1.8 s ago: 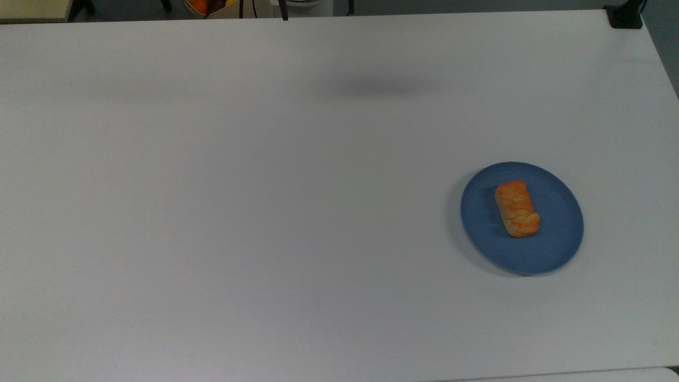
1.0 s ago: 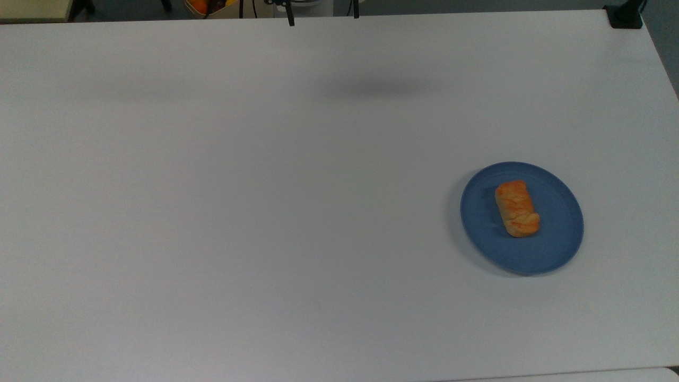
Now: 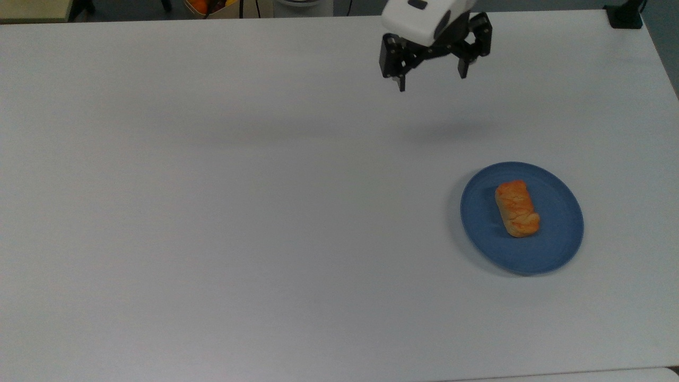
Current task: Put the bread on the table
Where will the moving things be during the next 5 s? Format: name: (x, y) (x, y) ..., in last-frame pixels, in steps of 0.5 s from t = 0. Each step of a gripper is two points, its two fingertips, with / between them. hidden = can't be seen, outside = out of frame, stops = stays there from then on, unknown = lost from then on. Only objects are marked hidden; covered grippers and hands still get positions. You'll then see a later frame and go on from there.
golden bread pastry: (518, 208) (518, 208) (518, 208) (518, 208) (518, 208) (518, 208) (518, 209) (520, 210) (515, 201) (494, 177) (435, 121)
gripper: (405, 87)/(460, 76) (462, 143)/(516, 133) (492, 179)/(544, 169) (502, 200)/(550, 190) (500, 208)/(545, 198) (497, 208)/(540, 199) (502, 210)/(528, 205) (505, 211)/(524, 207) (509, 206)/(530, 203) (482, 177)/(504, 176) (423, 117)/(446, 117)

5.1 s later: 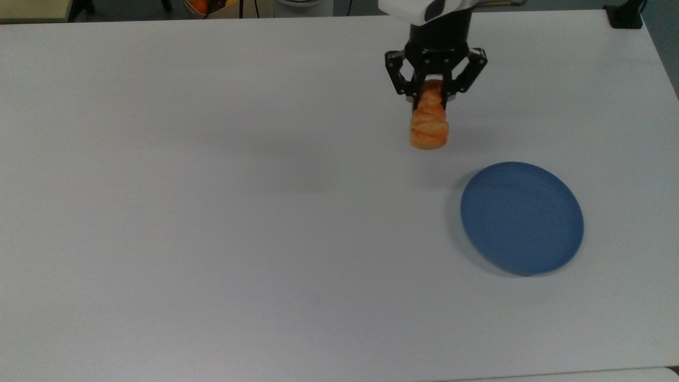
golden bread pastry: (429, 115) (359, 69) (317, 57) (309, 77) (306, 102) (305, 110) stops
gripper: (417, 112)/(440, 111) (344, 67)/(367, 62) (302, 54)/(321, 47) (296, 74)/(314, 67) (295, 100)/(312, 96) (294, 111)/(312, 108) (296, 112)/(314, 108) (293, 112)/(322, 107) (286, 102)/(329, 96) (281, 65)/(333, 62) (282, 19)/(340, 21)

